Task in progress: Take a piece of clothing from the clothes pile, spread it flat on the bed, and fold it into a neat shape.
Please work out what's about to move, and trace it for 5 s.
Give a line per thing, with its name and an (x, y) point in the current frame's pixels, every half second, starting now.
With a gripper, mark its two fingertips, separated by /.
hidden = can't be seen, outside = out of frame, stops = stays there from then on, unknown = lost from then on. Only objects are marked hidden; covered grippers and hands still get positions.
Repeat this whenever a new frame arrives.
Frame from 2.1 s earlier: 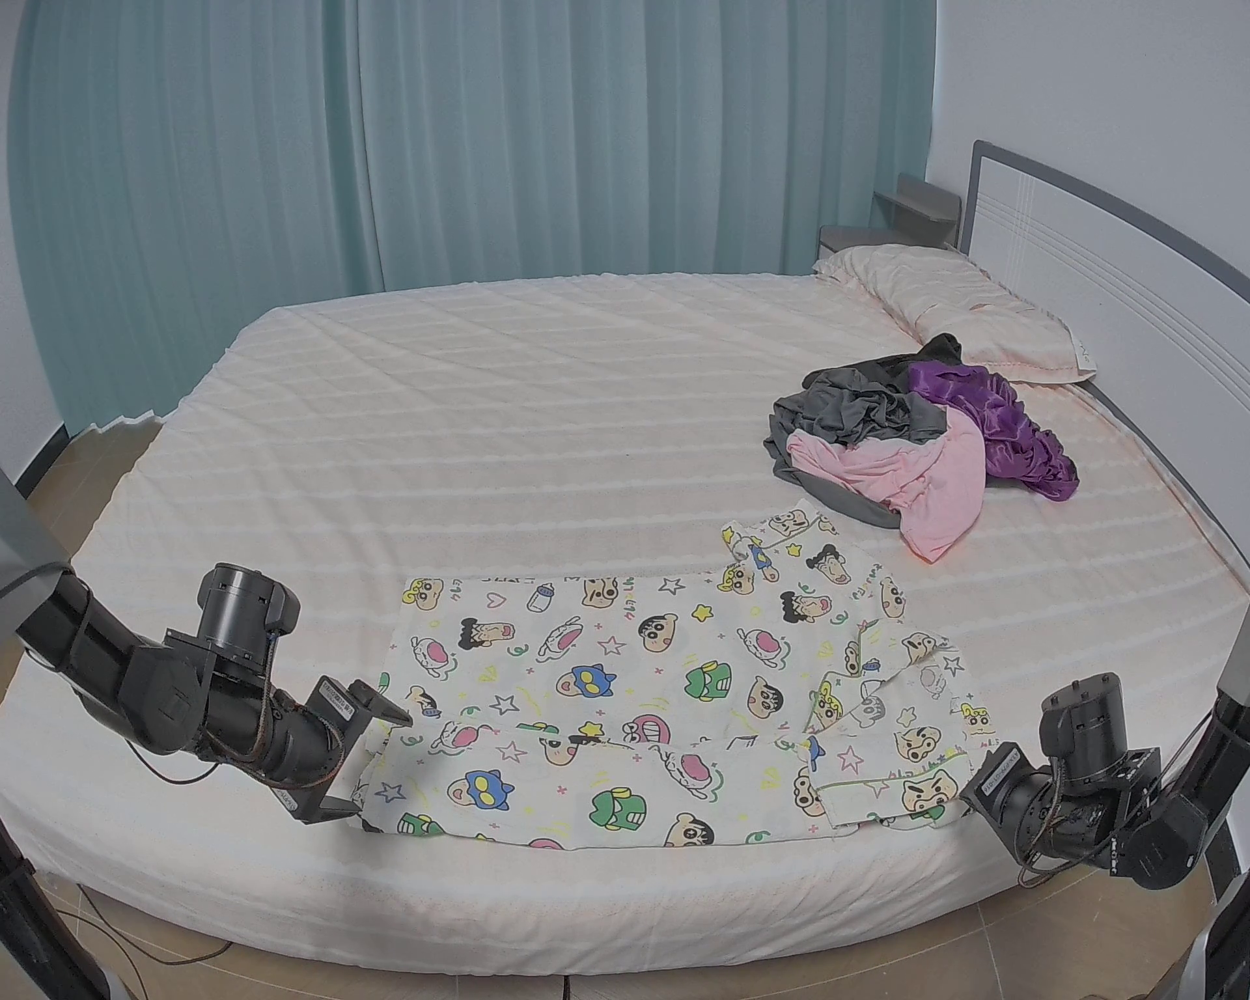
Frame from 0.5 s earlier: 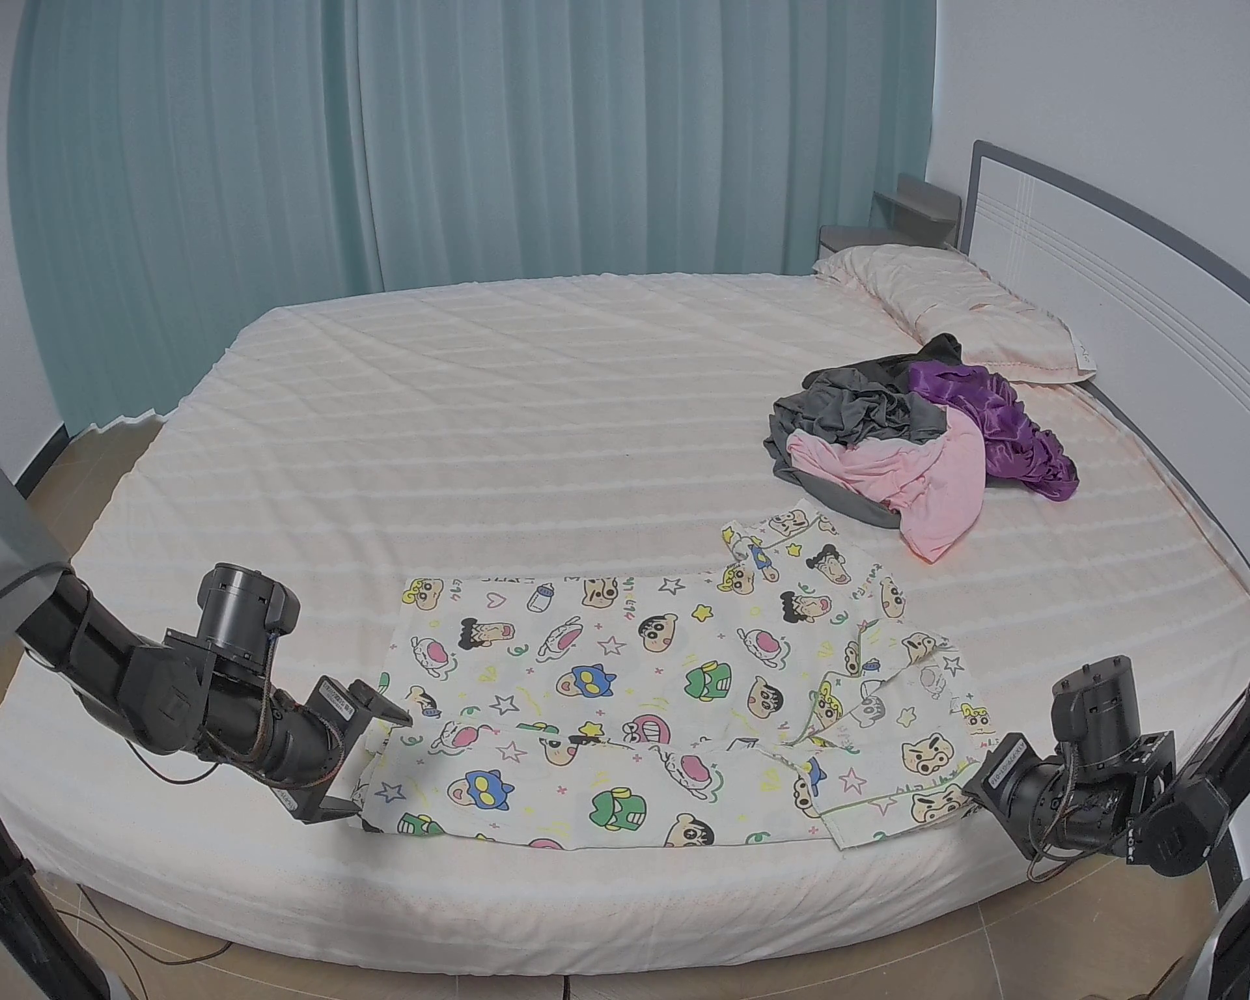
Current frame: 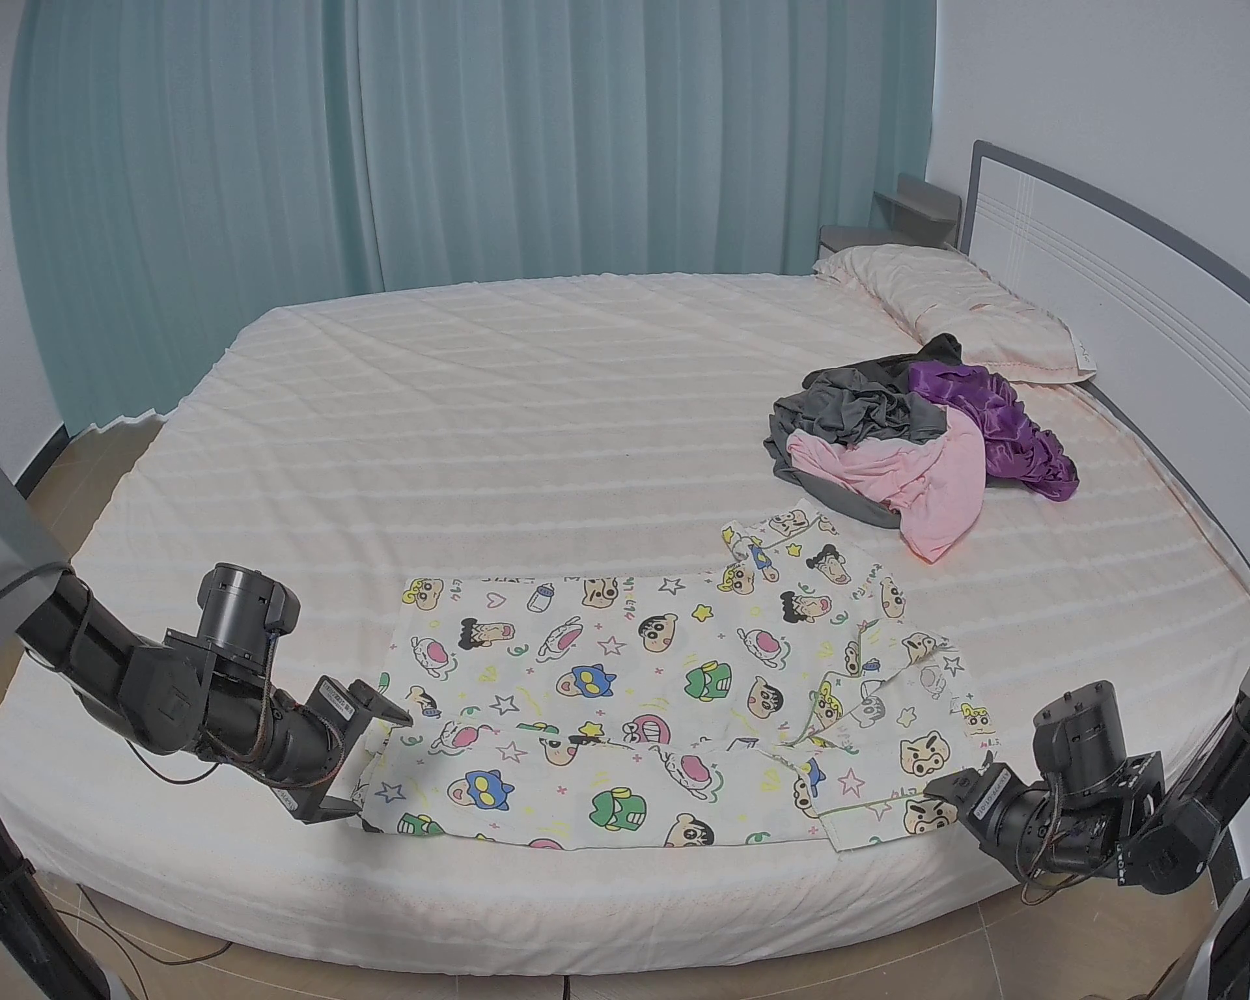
white cartoon-print shirt: (685, 701) (685, 701) (685, 701) (685, 719) (686, 742) (687, 760) stops
robot's right gripper: (931, 788)/(983, 841) (900, 718)/(957, 781) (885, 687)/(936, 751) (901, 665)/(948, 733) (901, 753)/(967, 801) (910, 794)/(986, 824) (830, 839)/(910, 863) (813, 877)/(895, 898) (818, 883)/(899, 902) (859, 899)/(865, 900) (845, 902)/(870, 908)

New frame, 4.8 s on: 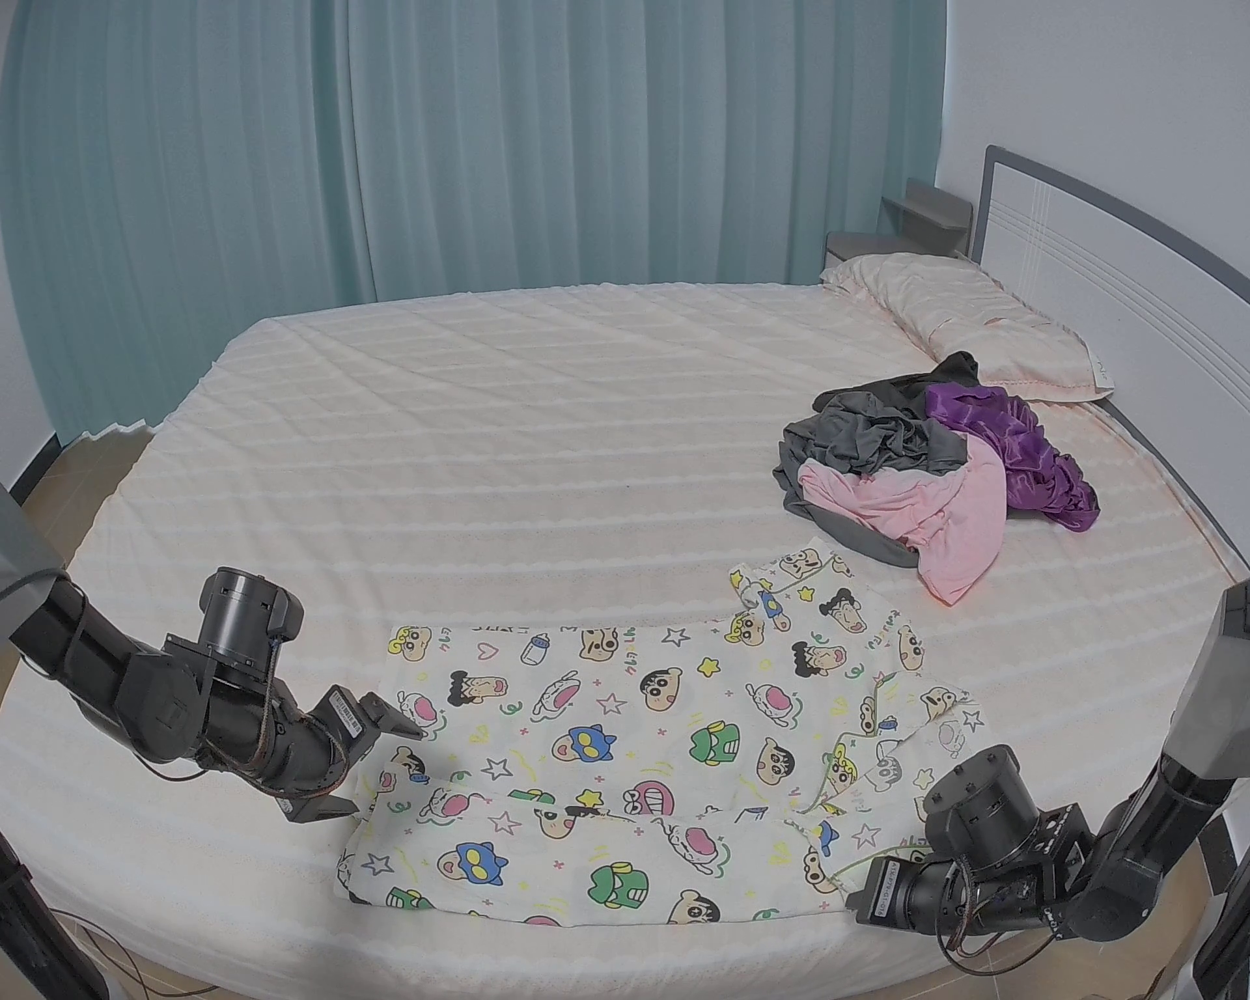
robot's left gripper: (355, 806)/(419, 736) (352, 805)/(416, 736) (321, 801)/(402, 791) (336, 841)/(402, 851) (360, 873)/(367, 874) (352, 906)/(356, 907) (311, 888)/(380, 907) (341, 807)/(408, 814) (373, 809)/(438, 809) (395, 817)/(399, 817) (388, 810)/(393, 811)
robot's right gripper: (852, 899)/(857, 900) (813, 892)/(899, 909) (825, 855)/(907, 877) (831, 847)/(912, 869) (831, 848)/(912, 870) (831, 850)/(912, 872) (831, 847)/(912, 869) (832, 842)/(913, 865) (832, 843)/(913, 866) (838, 829)/(918, 852) (932, 784)/(1001, 796)

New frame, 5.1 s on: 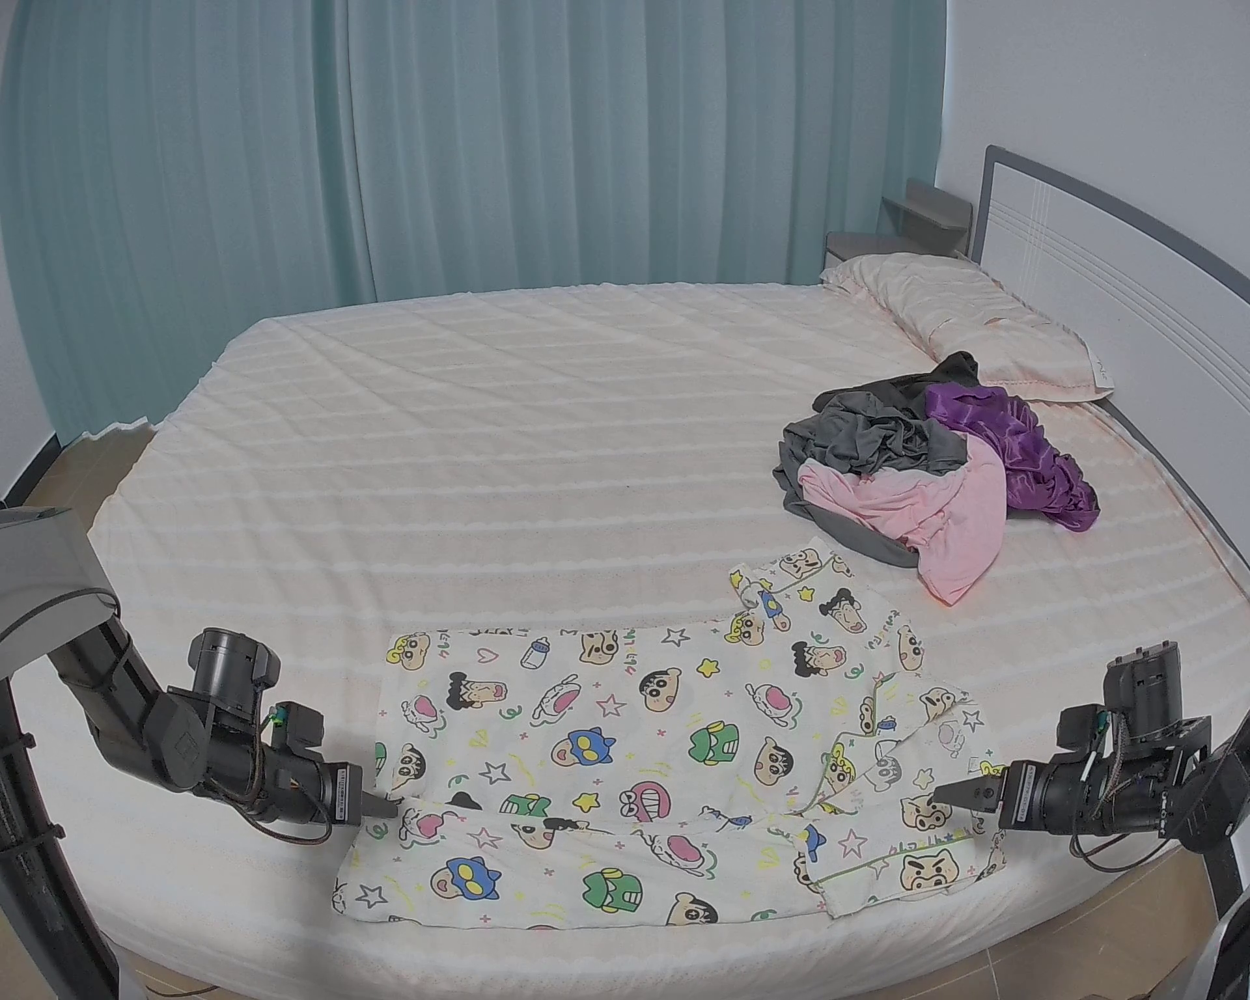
white cartoon-print shirt: (685, 768) (685, 768) (685, 768) (685, 768) (685, 769) (686, 778) (684, 798) (664, 802) (652, 805) stops
robot's left gripper: (388, 810)/(393, 810) (389, 810)/(394, 810) (385, 807)/(390, 807) (374, 807)/(400, 807) (330, 783)/(399, 770) (313, 782)/(380, 763) (317, 795)/(383, 773) (313, 763)/(379, 738) (316, 662)/(379, 633) (347, 674)/(407, 646) (383, 660)/(386, 658)
robot's right gripper: (937, 794)/(1004, 803) (921, 803)/(970, 809) (957, 794)/(961, 795) (956, 801)/(967, 804) (945, 766)/(996, 784) (949, 757)/(999, 775) (948, 756)/(999, 775) (947, 754)/(997, 773) (938, 761)/(990, 777) (935, 764)/(988, 779) (919, 723)/(972, 743)

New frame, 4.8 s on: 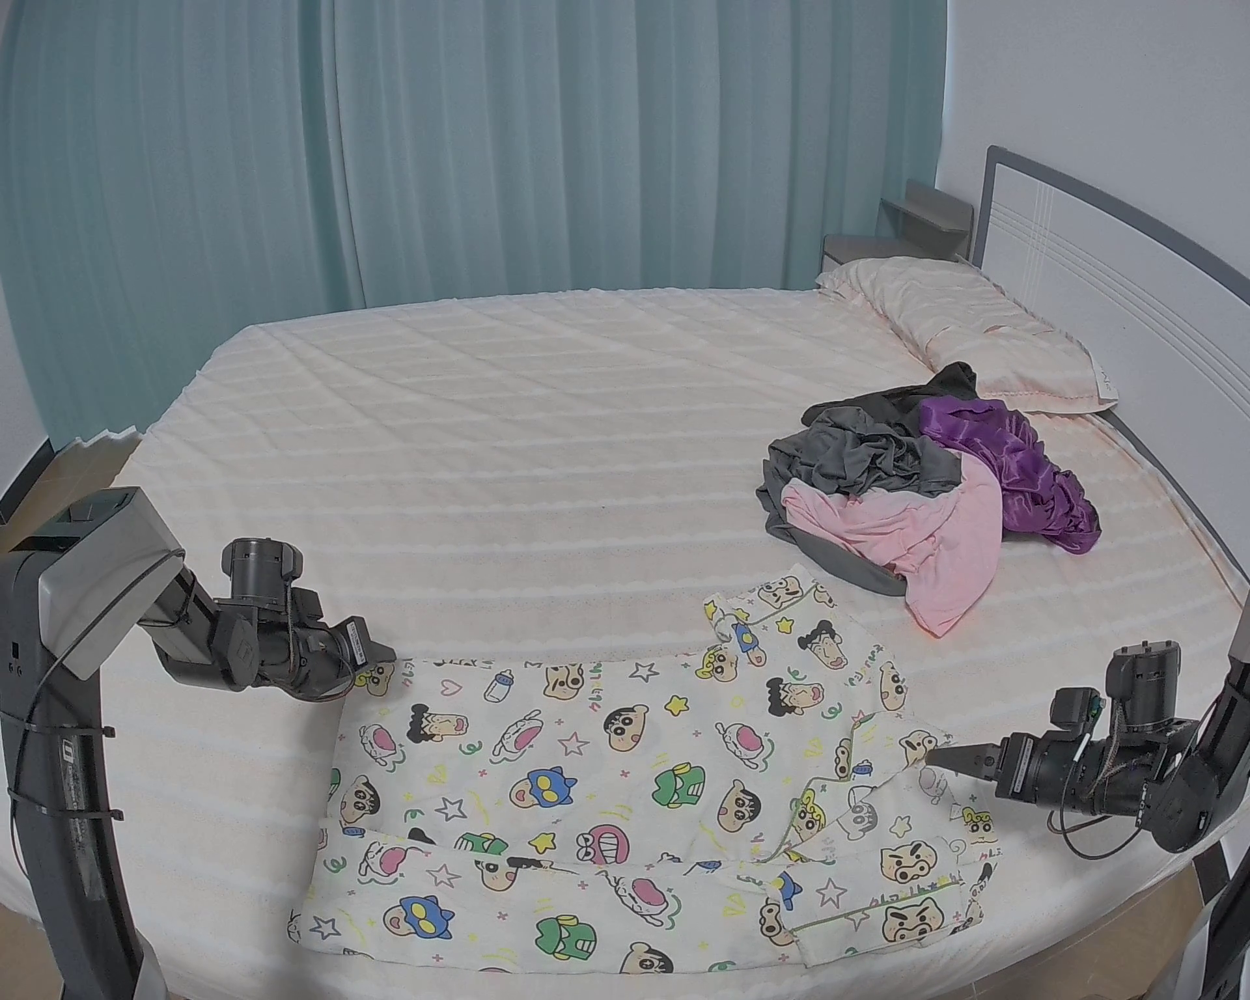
white cartoon-print shirt: (652, 805) (651, 804) (650, 803) (650, 803) (650, 803) (648, 799) (648, 791) (650, 795) (648, 797) (648, 818) (648, 833)
robot's left gripper: (376, 667)/(394, 657) (380, 653)/(383, 651) (373, 646)/(377, 644) (370, 643)/(373, 641) (370, 646)/(373, 644) (362, 630)/(365, 628) (356, 620)/(360, 619) (357, 636)/(360, 635) (339, 648)/(343, 647) (333, 675)/(337, 674) (322, 719)/(325, 718)
robot's right gripper: (930, 754)/(983, 769) (881, 648)/(939, 672) (817, 602)/(879, 628) (804, 604)/(865, 626) (830, 627)/(834, 628) (845, 612)/(848, 613) (849, 601)/(852, 602) (857, 606)/(860, 607) (871, 625)/(875, 626) (881, 668)/(885, 668) (895, 720)/(898, 720)

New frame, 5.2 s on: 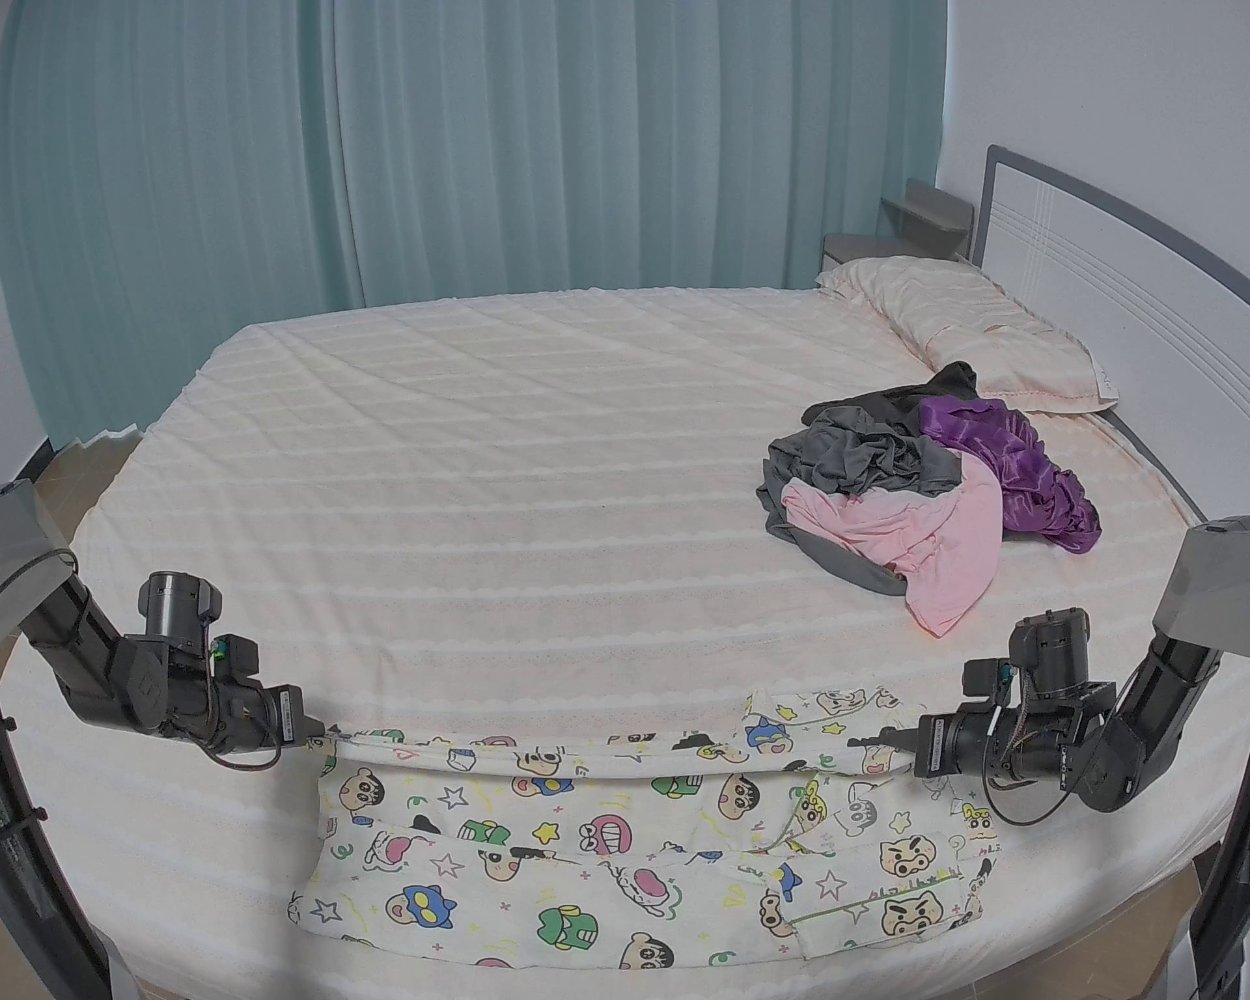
robot's left gripper: (313, 731)/(317, 731) (311, 770)/(315, 770) (313, 787)/(317, 787) (286, 797)/(351, 798) (273, 791)/(334, 771) (267, 790)/(318, 746) (270, 798)/(321, 757) (273, 810)/(325, 769) (275, 815)/(326, 774) (279, 824)/(331, 783) (281, 828)/(333, 788)
robot's right gripper: (896, 733)/(900, 733) (904, 771)/(908, 770) (904, 803)/(908, 802) (877, 826)/(939, 813) (892, 785)/(949, 801) (876, 783)/(929, 808) (915, 805)/(919, 807) (903, 789)/(958, 815) (910, 708)/(970, 739) (809, 720)/(874, 751) (843, 729)/(899, 768)

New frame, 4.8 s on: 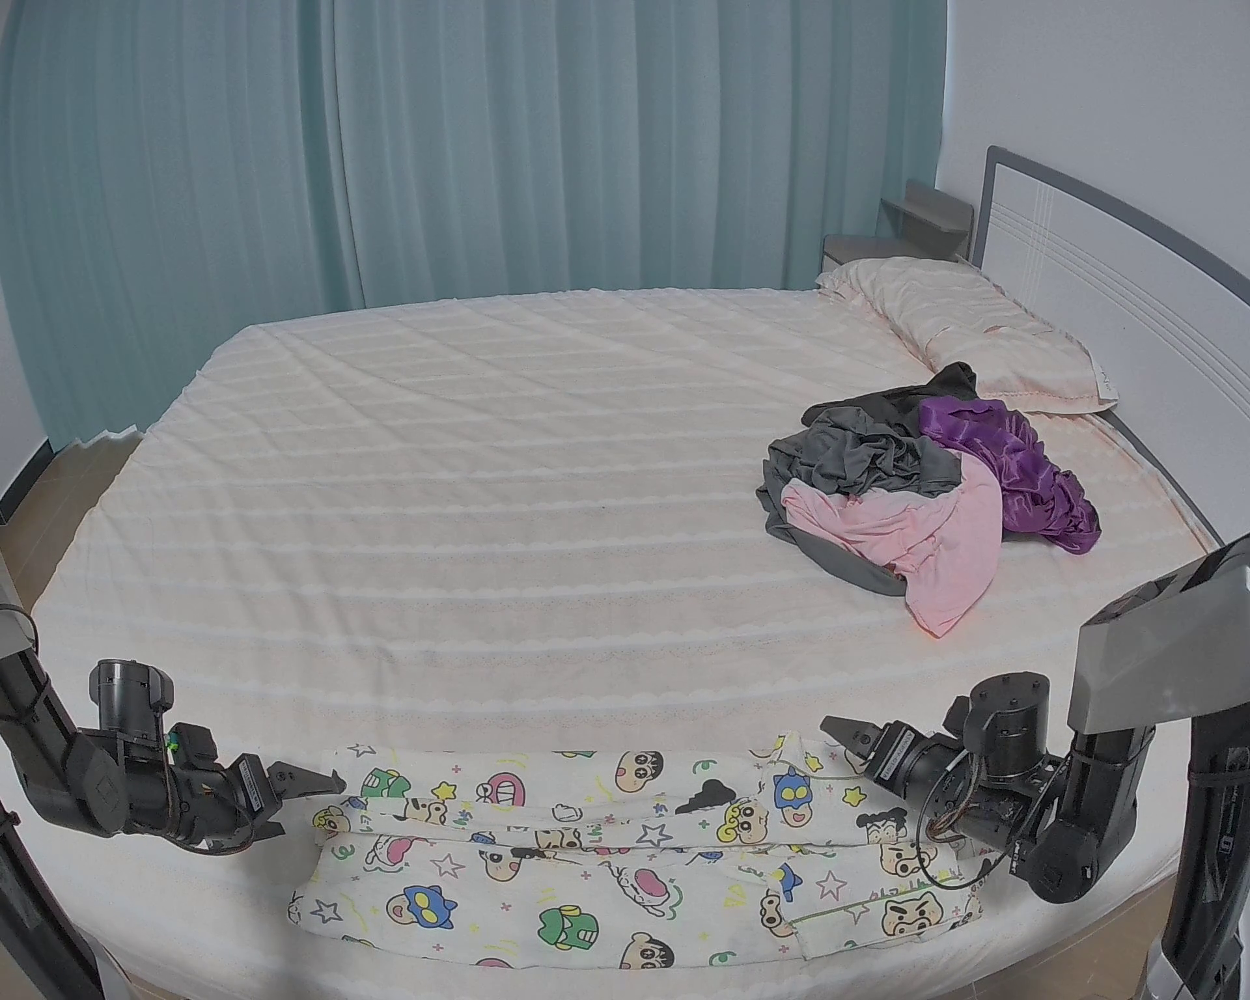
robot's left gripper: (281, 828)/(333, 787) (277, 814)/(329, 772) (297, 787)/(354, 735) (288, 792)/(348, 725) (363, 863)/(429, 793) (385, 847)/(445, 775) (396, 830)/(400, 826) (404, 791)/(408, 787) (404, 729)/(409, 726) (387, 747)/(392, 745) (381, 814)/(386, 814)
robot's right gripper: (830, 721)/(889, 759) (860, 719)/(915, 762) (859, 703)/(914, 746) (854, 715)/(911, 756) (856, 727)/(913, 767) (855, 737)/(913, 776) (854, 738)/(913, 776) (853, 739)/(912, 777) (850, 746)/(909, 783) (844, 758)/(905, 793) (840, 767)/(902, 801)

